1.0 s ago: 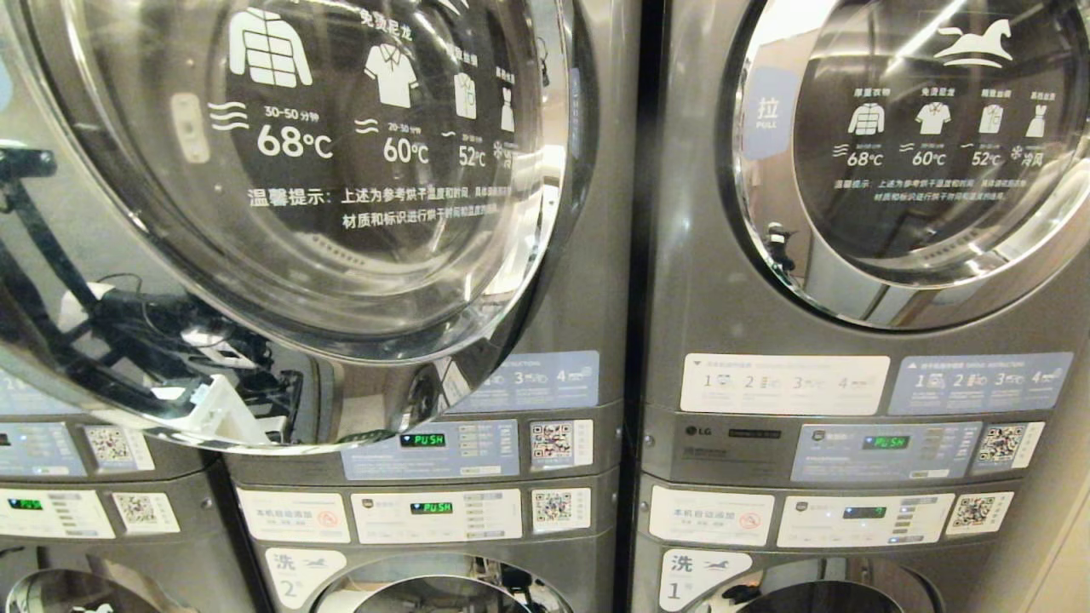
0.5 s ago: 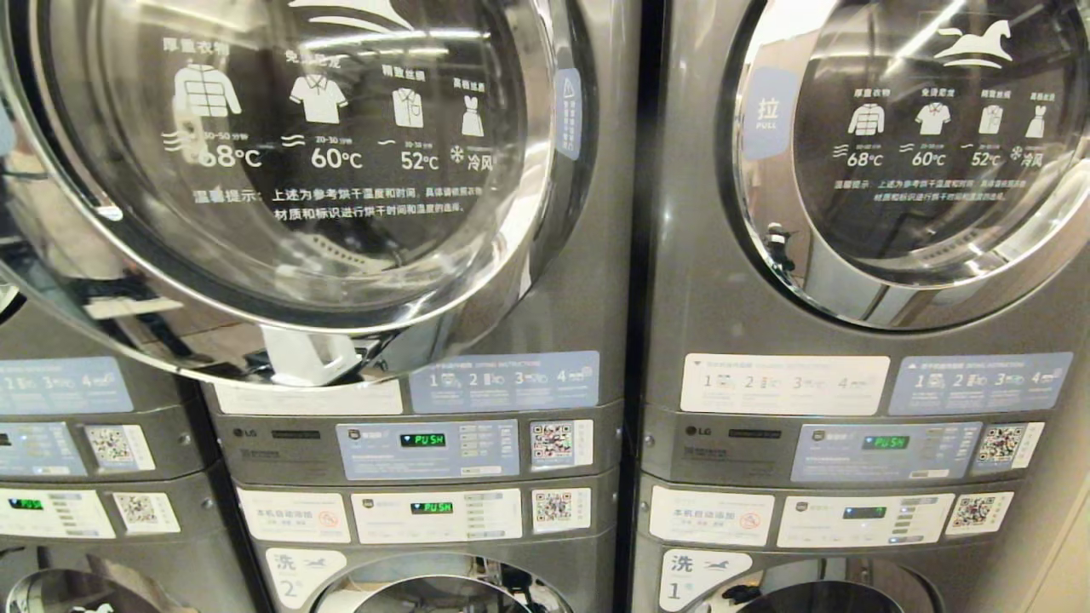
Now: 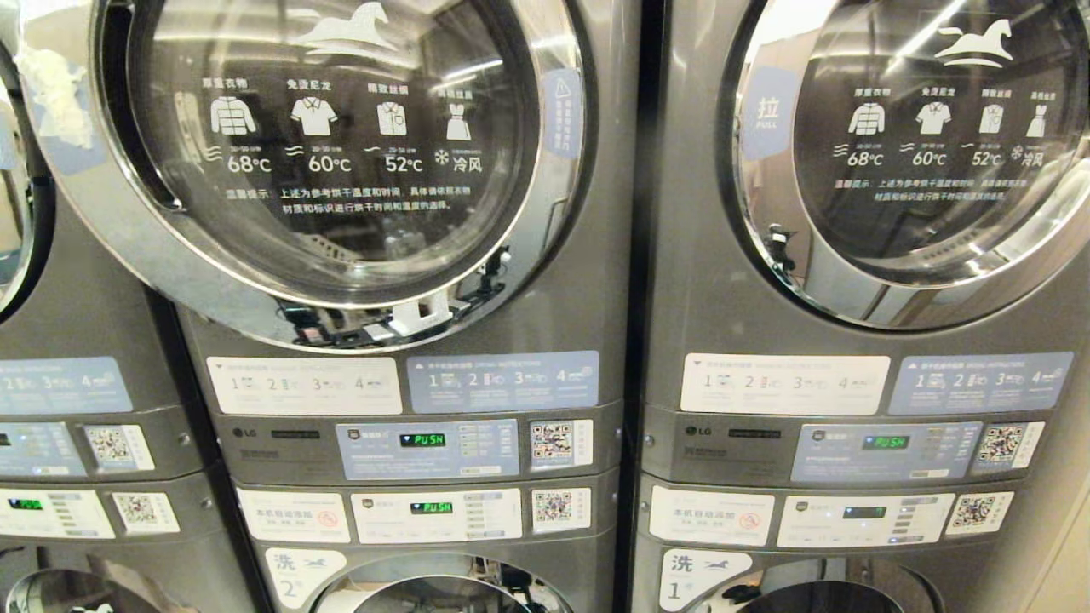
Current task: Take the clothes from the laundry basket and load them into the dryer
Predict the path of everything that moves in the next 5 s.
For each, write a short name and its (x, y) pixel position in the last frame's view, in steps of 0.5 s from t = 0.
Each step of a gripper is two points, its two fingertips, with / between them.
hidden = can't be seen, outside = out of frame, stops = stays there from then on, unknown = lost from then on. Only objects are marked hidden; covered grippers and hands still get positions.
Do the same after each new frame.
round chrome-rimmed dryer door: (313, 99) (334, 102) (347, 104) (353, 106) (364, 109) (370, 111) (375, 112) (376, 114) (372, 112) stops
black left gripper: outside (102, 89)/(99, 80) (114, 97)/(110, 88) (136, 114)/(131, 104) (158, 132)/(151, 122) (167, 137)/(161, 126) (175, 143)/(169, 131) (182, 148)/(175, 136) outside outside outside

